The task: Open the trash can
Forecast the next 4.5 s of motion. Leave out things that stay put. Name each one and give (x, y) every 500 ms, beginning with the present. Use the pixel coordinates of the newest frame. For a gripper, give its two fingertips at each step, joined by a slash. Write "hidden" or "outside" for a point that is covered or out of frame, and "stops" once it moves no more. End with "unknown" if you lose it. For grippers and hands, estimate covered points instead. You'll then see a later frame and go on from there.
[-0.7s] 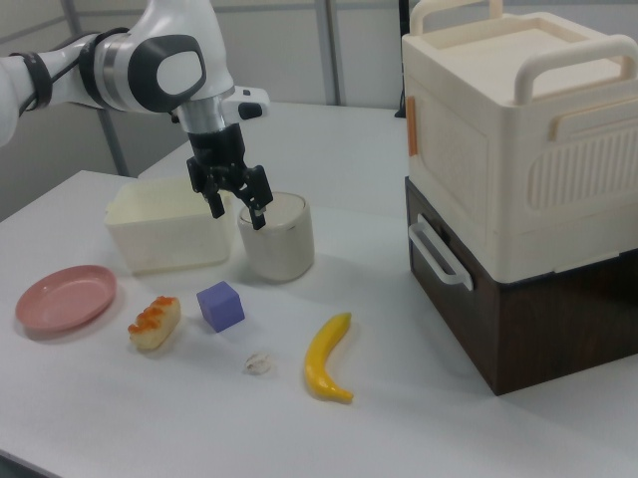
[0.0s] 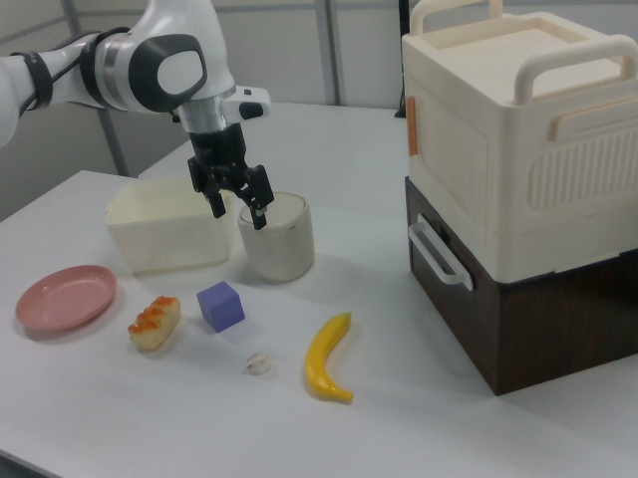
black robot gripper: (220, 216)/(259, 228) (220, 216)/(259, 228) (230, 214)/(258, 223) (242, 212)/(258, 218) (248, 210)/(256, 214) (249, 209)/(254, 212) (244, 208)/(252, 211) (232, 209)/(249, 214) (220, 209)/(245, 217) (213, 209)/(243, 219)

